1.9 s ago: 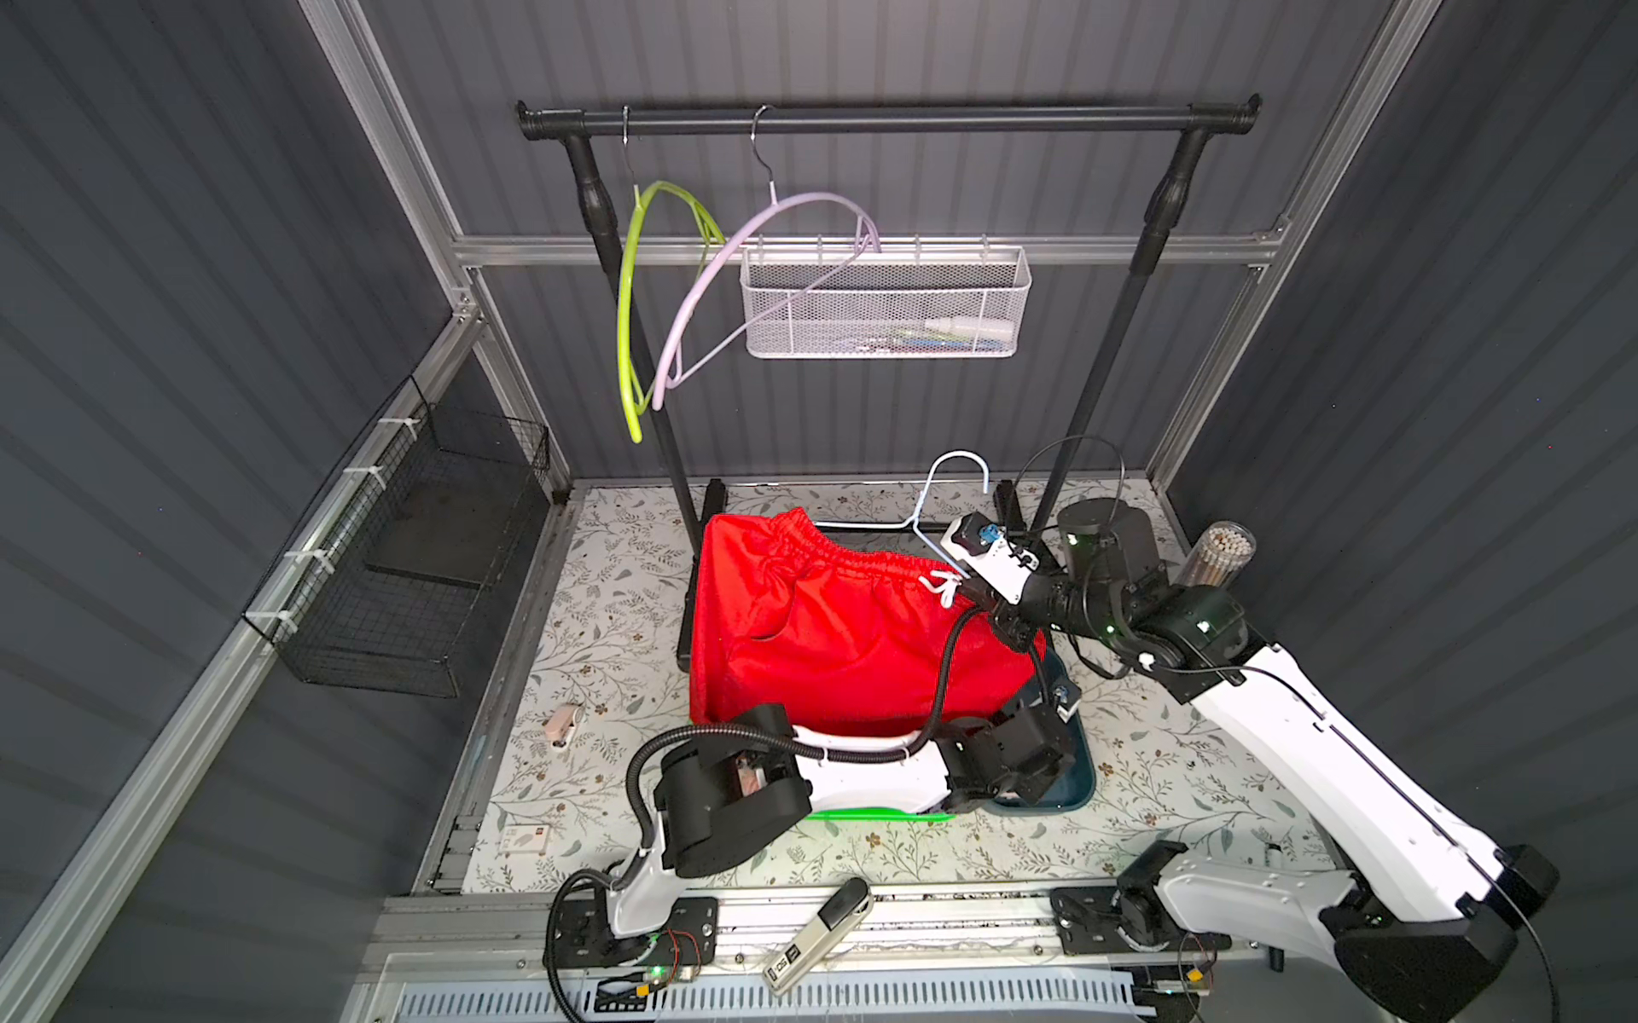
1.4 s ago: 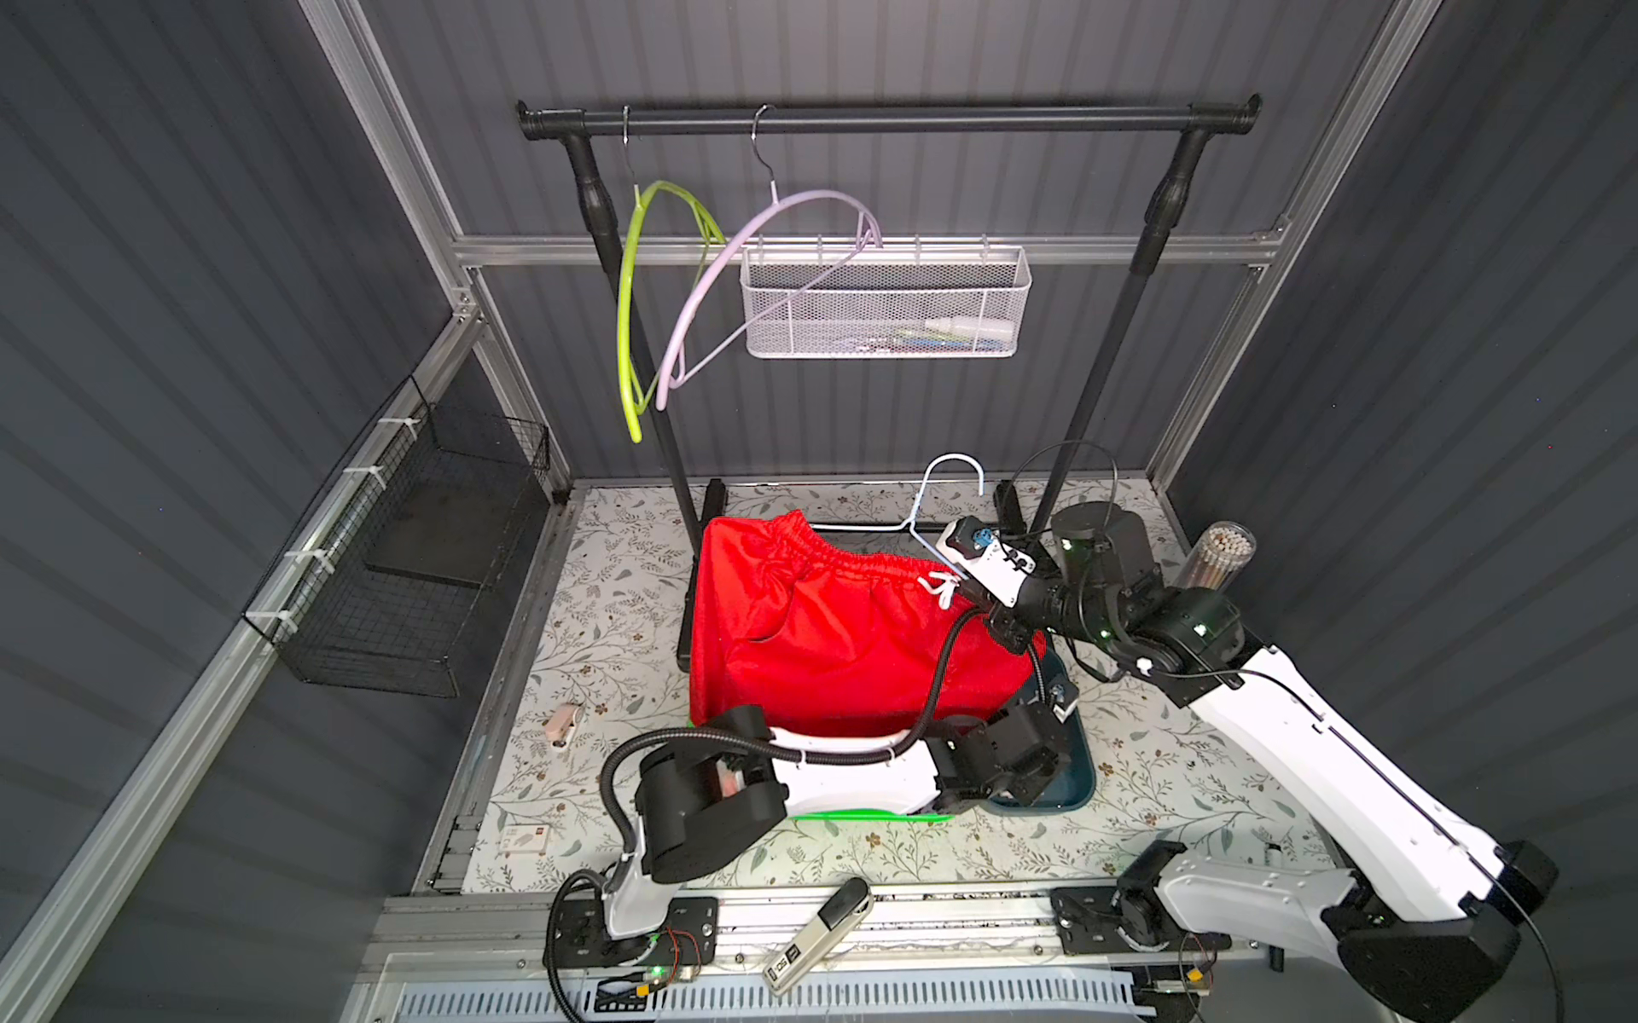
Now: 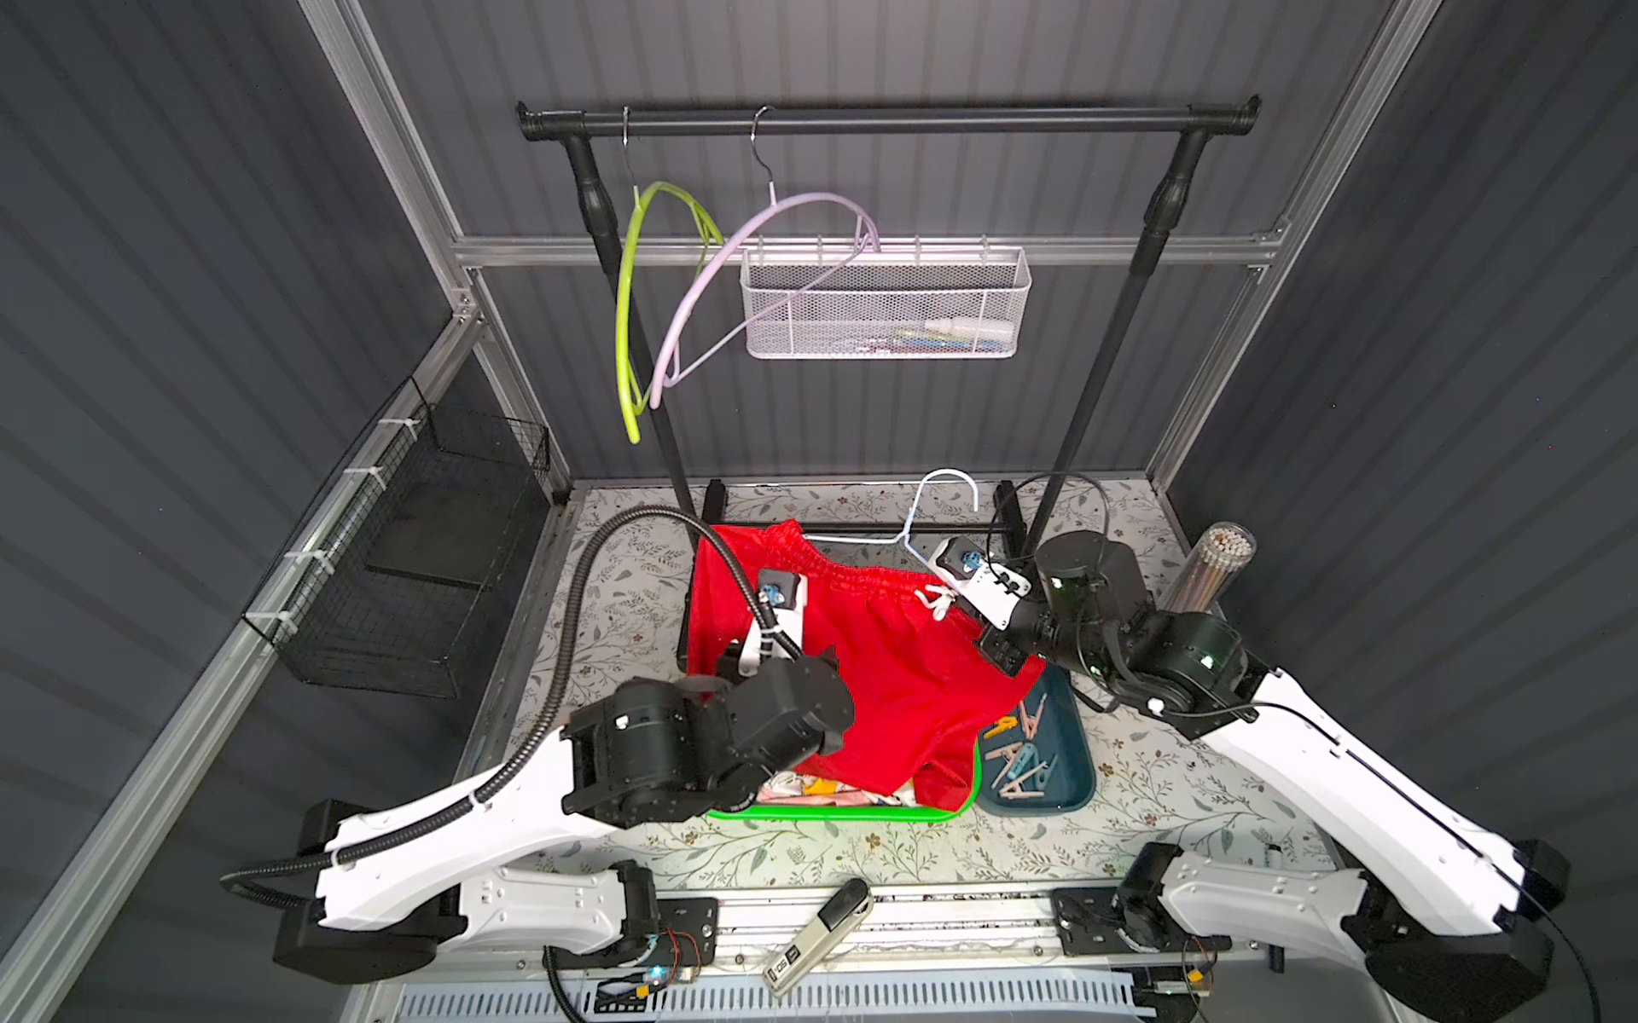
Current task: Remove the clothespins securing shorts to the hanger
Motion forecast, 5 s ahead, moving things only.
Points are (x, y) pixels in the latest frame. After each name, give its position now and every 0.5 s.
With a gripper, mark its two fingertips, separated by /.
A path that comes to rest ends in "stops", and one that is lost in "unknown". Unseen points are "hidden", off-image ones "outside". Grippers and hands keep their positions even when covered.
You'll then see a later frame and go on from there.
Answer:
red shorts: (852, 662) (855, 675) (857, 683) (856, 683) (852, 684) (845, 689) (840, 698) (843, 708) (848, 717) (858, 723) (861, 729)
pale blue wire hanger: (888, 555) (894, 571) (899, 582) (902, 584) (901, 586) (900, 587) (897, 590) (871, 585) (867, 587) (877, 606) (880, 627)
left gripper: (786, 629)/(811, 629) (759, 588)/(781, 594) (742, 558)/(761, 568) (740, 547)/(757, 555) (734, 543)/(748, 551) (717, 552)/(729, 563) (709, 573)/(718, 584) (739, 619)/(744, 631) (793, 645)/(799, 656) (831, 662)/(841, 674) (792, 652)/(806, 670)
right gripper: (962, 596)/(970, 604) (966, 613)/(973, 621) (968, 626)/(976, 633) (971, 629)/(979, 637) (974, 635)/(981, 642) (979, 642)/(986, 650) (979, 644)/(987, 652) (953, 632)/(960, 639) (948, 636)/(956, 644) (961, 657)/(969, 665) (966, 673)/(972, 682)

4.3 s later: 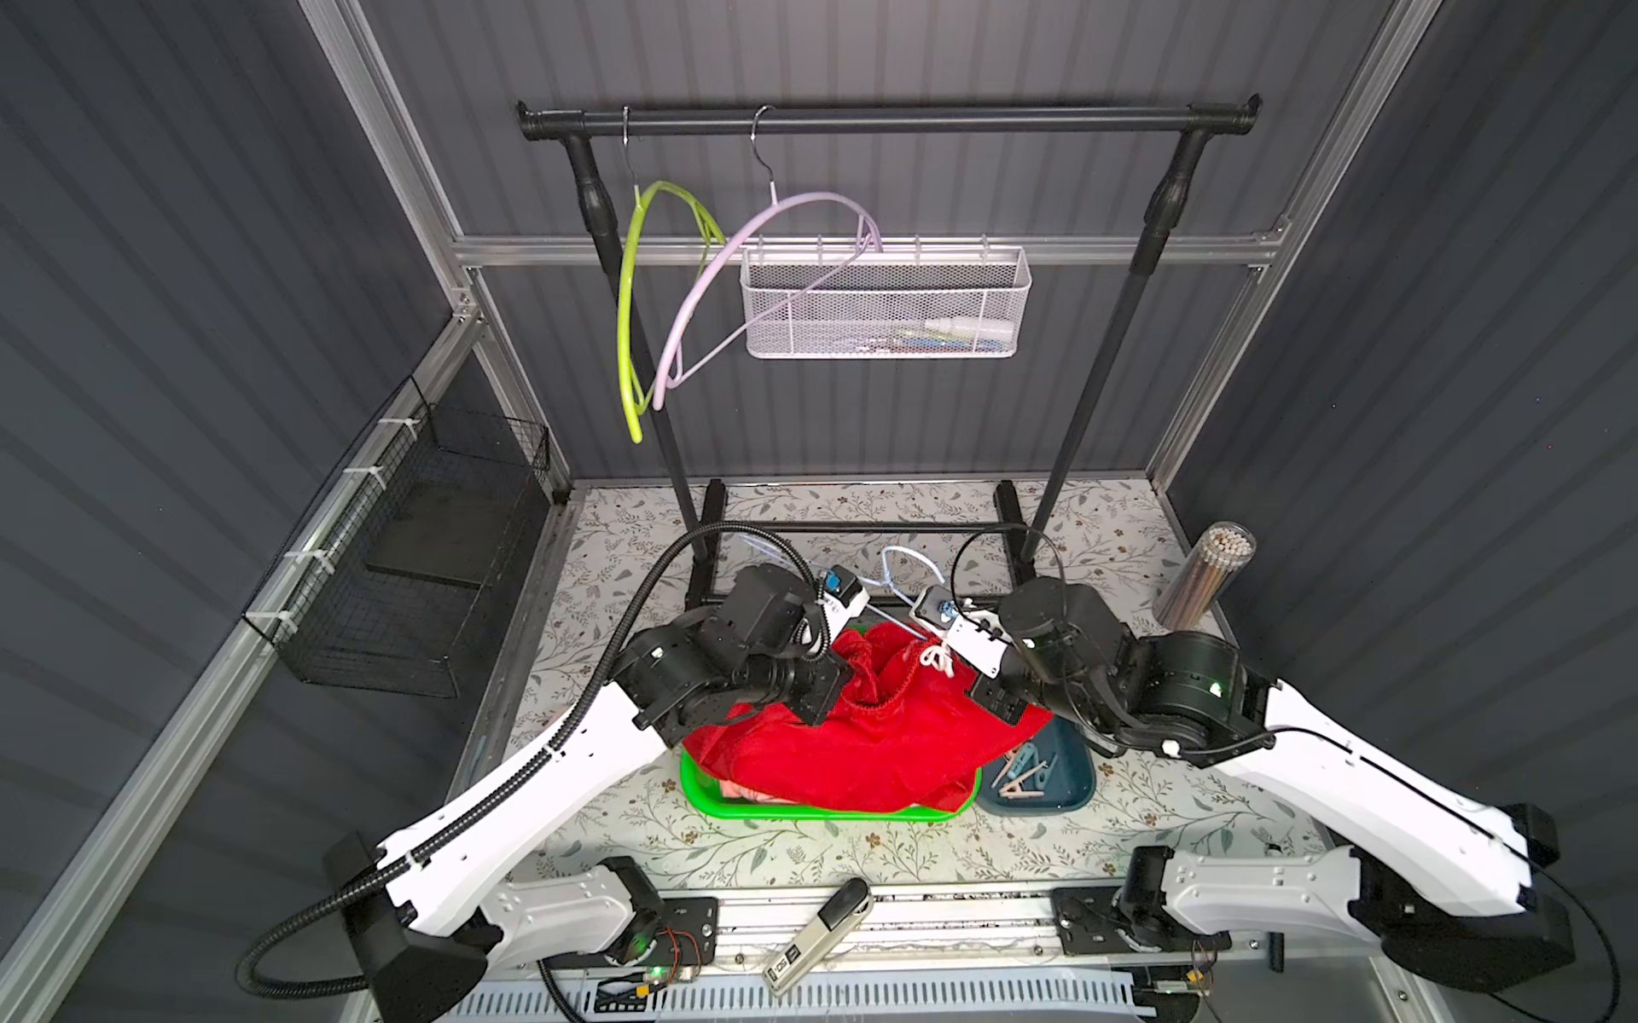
pale blue wire hanger: (875, 598) (879, 620) (883, 642) (872, 654) (857, 664) (828, 661) (815, 656) (815, 657) (815, 657) (805, 646) (788, 622)
left gripper: (845, 665)/(852, 675) (805, 655)/(817, 672) (765, 646)/(783, 668) (773, 650)/(791, 673) (774, 661)/(791, 683) (745, 675)/(754, 688) (735, 676)/(743, 686) (736, 676)/(743, 687) (735, 677)/(742, 687) (723, 673)/(730, 683) (706, 661)/(714, 671)
right gripper: (960, 652)/(967, 660) (965, 668)/(971, 677) (969, 683)/(975, 693) (953, 688)/(959, 698) (935, 687)/(939, 697) (911, 666)/(912, 676) (904, 652)/(904, 663) (905, 650)/(905, 660) (907, 646)/(907, 656) (914, 627)/(914, 638) (923, 611)/(923, 621)

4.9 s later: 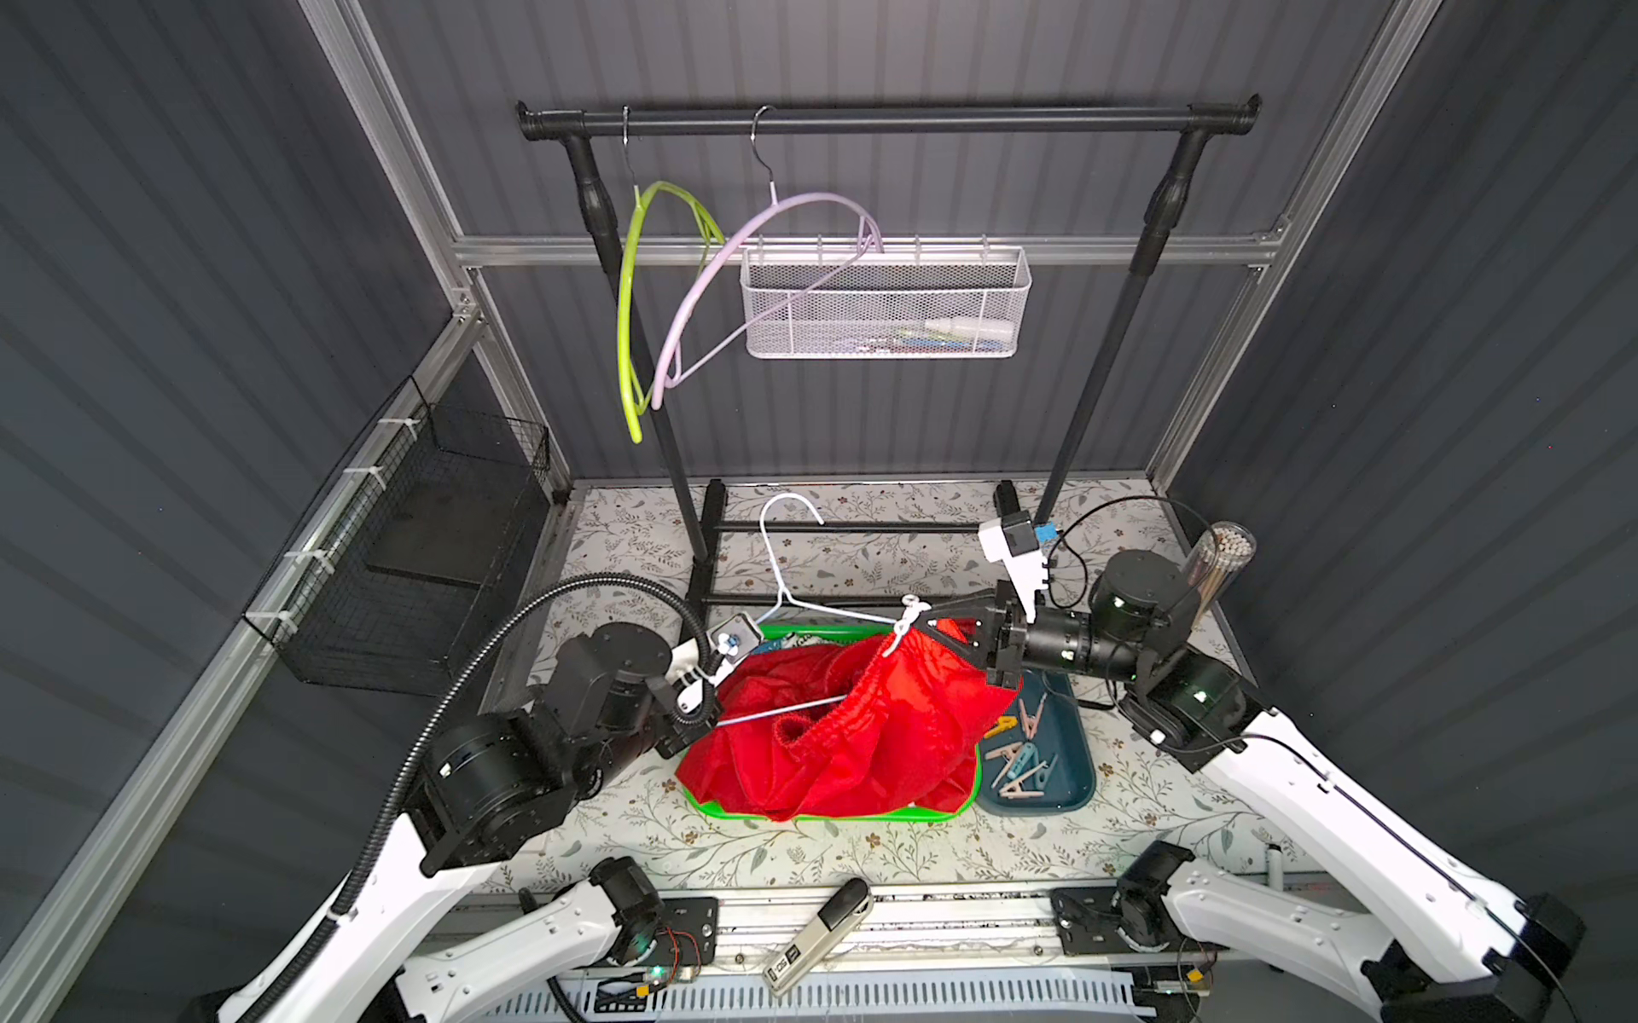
pale blue wire hanger: (799, 637) (760, 579) (727, 523) (699, 495) (672, 487) (653, 484) (667, 487) (680, 490) (700, 489) (720, 485) (737, 496)
left gripper: (714, 670)/(722, 680) (682, 637)/(691, 645) (653, 599)/(663, 607) (623, 587)/(633, 594) (601, 588)/(612, 596) (589, 590)/(599, 598) (601, 587)/(612, 595) (614, 584)/(625, 592) (631, 577)/(642, 585) (647, 569)/(657, 577) (663, 576)/(674, 584)
right gripper: (919, 614)/(919, 624) (933, 603)/(933, 613) (909, 582)/(909, 592) (826, 582)/(826, 592) (758, 613)/(758, 623) (711, 643)/(712, 653) (736, 649)/(737, 659) (761, 655)/(763, 665) (778, 673)/(784, 688) (796, 691)/(811, 714) (859, 671)/(885, 701)

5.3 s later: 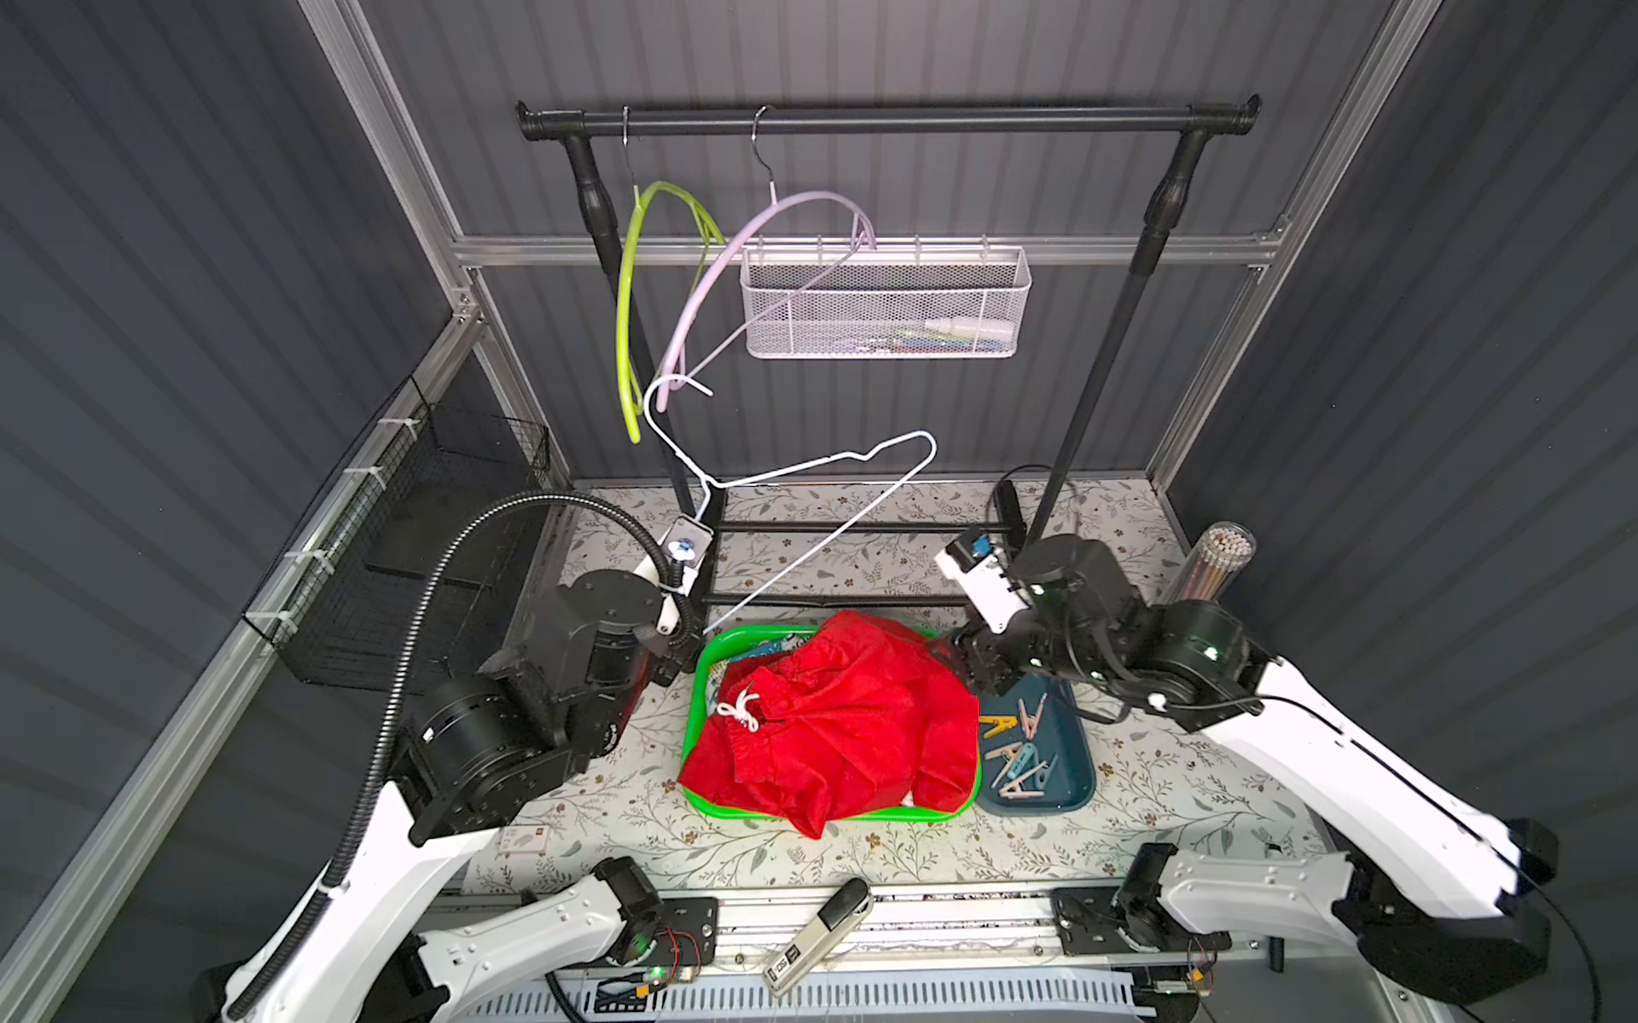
pale blue wire hanger: (755, 514) (773, 546) (802, 581) (828, 605) (837, 618) (840, 620) (846, 634) (851, 633) (858, 627) (875, 608) (890, 595)
left gripper: (683, 588)/(694, 596) (706, 609)/(716, 616) (731, 631)/(741, 639) (758, 646)/(767, 655) (768, 654)/(775, 664) (768, 654)/(776, 664) (773, 659)/(781, 670) (786, 654)/(797, 670) (801, 648)/(815, 668) (821, 638)/(829, 658) (820, 636)/(815, 658)
right gripper: (932, 642)/(960, 675) (986, 622)/(1012, 659) (986, 590)/(1012, 631) (946, 579)/(974, 621) (915, 592)/(948, 630) (921, 600)/(952, 633) (930, 617)/(952, 639) (937, 622)/(952, 638) (945, 625)/(955, 636) (962, 617)/(972, 628) (976, 607)/(986, 617)

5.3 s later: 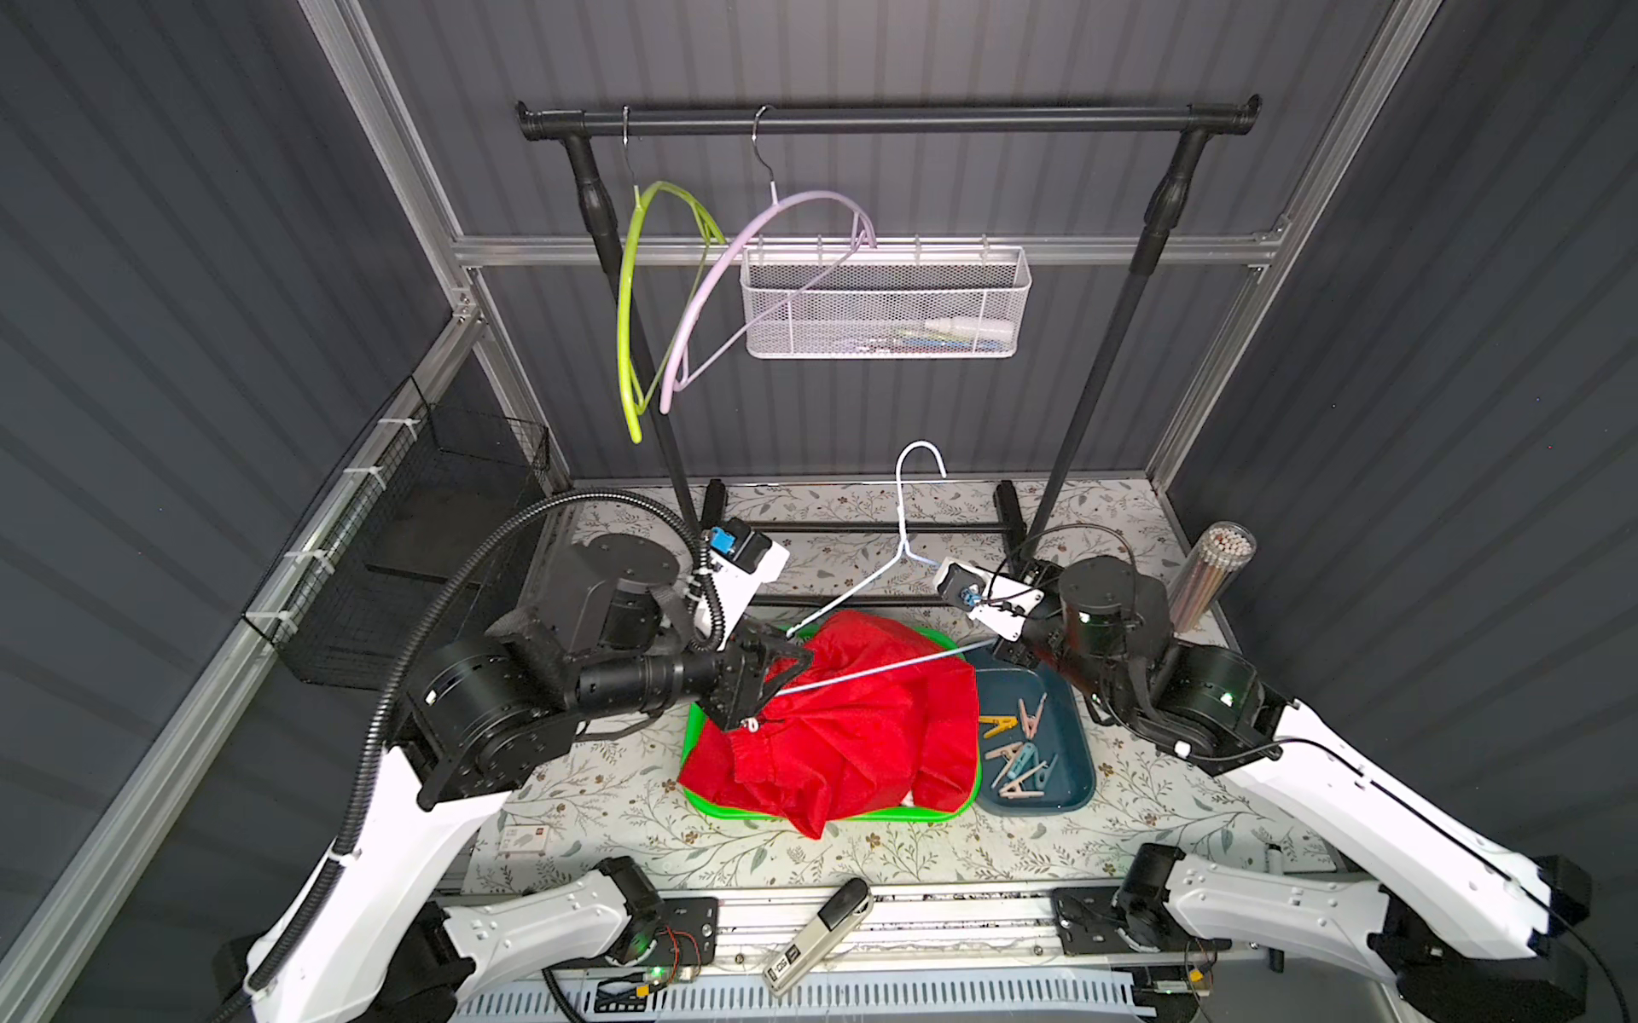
pale blue wire hanger: (896, 591) (899, 589) (901, 589) (899, 591) (897, 590) (886, 576) (874, 556) (862, 522) (864, 485) (883, 451) (904, 418)
left gripper: (809, 647)/(806, 668) (805, 646)/(798, 672) (801, 644)/(791, 674) (798, 644)/(792, 663) (796, 640)/(793, 650) (792, 630)/(791, 640) (790, 615)/(791, 625) (796, 583)/(801, 590) (809, 552)/(814, 560) (832, 521)/(837, 529) (851, 488)/(856, 496)
right gripper: (980, 601)/(990, 611) (982, 600)/(992, 610) (982, 599)/(993, 610) (978, 603)/(991, 616) (966, 611)/(989, 629) (949, 608)/(980, 640) (942, 609)/(973, 649) (945, 625)/(967, 659) (936, 622)/(953, 653) (942, 609)/(958, 639) (950, 597)/(968, 627)

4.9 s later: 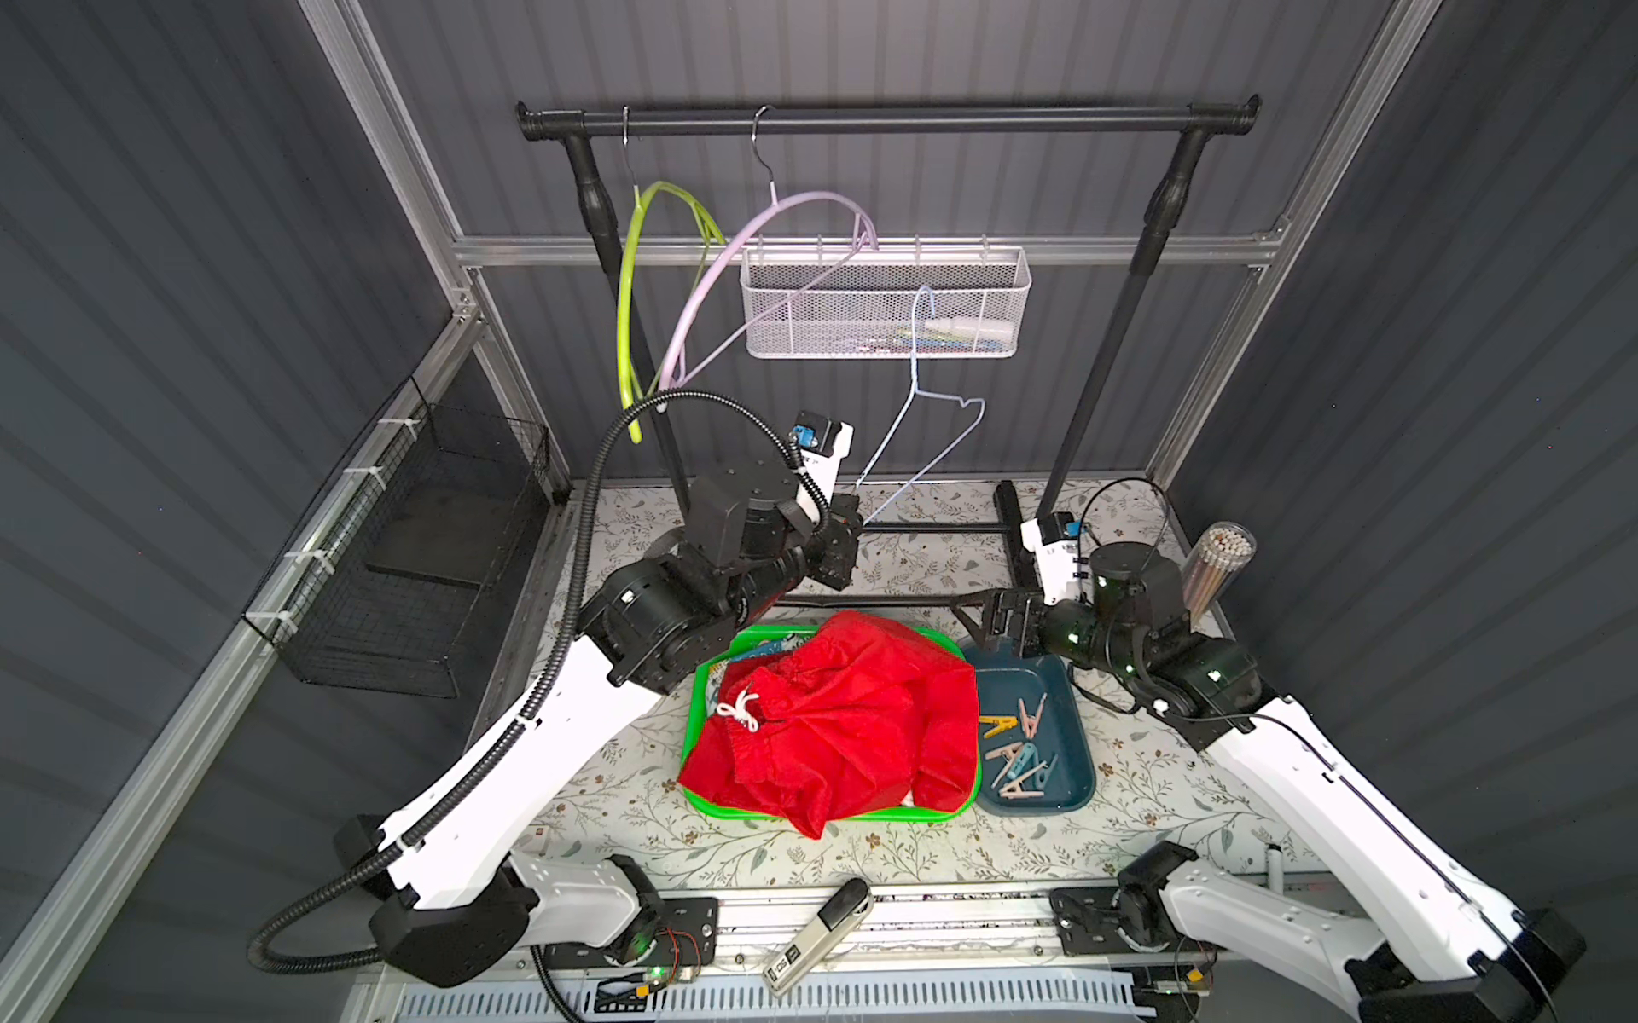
pale blue wire hanger: (904, 427) (906, 394) (908, 373) (911, 354) (922, 338) (934, 322) (937, 307) (933, 291) (928, 278) (922, 266) (944, 266)
left gripper: (852, 499)/(857, 506) (848, 460)/(853, 468) (844, 442)/(848, 451) (840, 426)/(842, 436) (848, 409)/(850, 419) (858, 392)/(859, 402) (861, 378)/(862, 388) (858, 366)/(860, 377) (856, 354)/(858, 364) (853, 340)/(855, 351) (878, 343)/(878, 353)
right gripper: (950, 601)/(967, 632) (952, 584)/(970, 613) (952, 575)/(971, 604) (952, 566)/(973, 596) (961, 567)/(982, 599) (971, 569)/(991, 602) stops

